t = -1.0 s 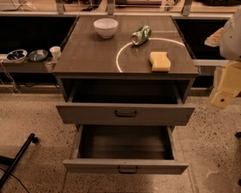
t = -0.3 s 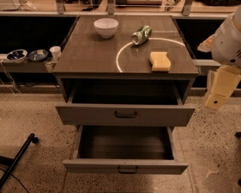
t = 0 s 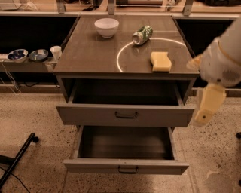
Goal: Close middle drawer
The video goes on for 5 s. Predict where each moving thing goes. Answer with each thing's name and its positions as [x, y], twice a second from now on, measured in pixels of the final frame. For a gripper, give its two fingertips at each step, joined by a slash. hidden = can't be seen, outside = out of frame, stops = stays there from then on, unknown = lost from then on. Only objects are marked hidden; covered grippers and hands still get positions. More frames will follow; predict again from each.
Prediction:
robot gripper: [187, 66]/[195, 124] [186, 96]/[191, 153] [188, 110]/[191, 166] [180, 132]/[187, 184] [175, 142]/[186, 191] [166, 143]/[179, 191] [156, 148]/[169, 191] [148, 157]/[156, 190] [143, 169]/[144, 181] [143, 173]/[144, 175] [145, 173]/[145, 175]

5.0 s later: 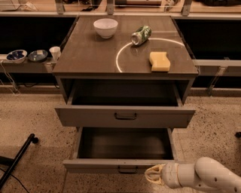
grey middle drawer with black handle: [125, 150] [125, 150] [125, 150] [125, 147] [125, 144] [125, 142] [125, 137] [125, 131] [125, 125] [125, 123] [125, 122]
robot gripper: [145, 173]/[145, 175] [148, 174]/[148, 176] [148, 173]/[148, 175] [146, 168]/[146, 170] [145, 164]/[145, 166] [146, 161]/[146, 163] [148, 155]/[147, 156] [144, 147]/[143, 149] [139, 138]/[138, 140] stops

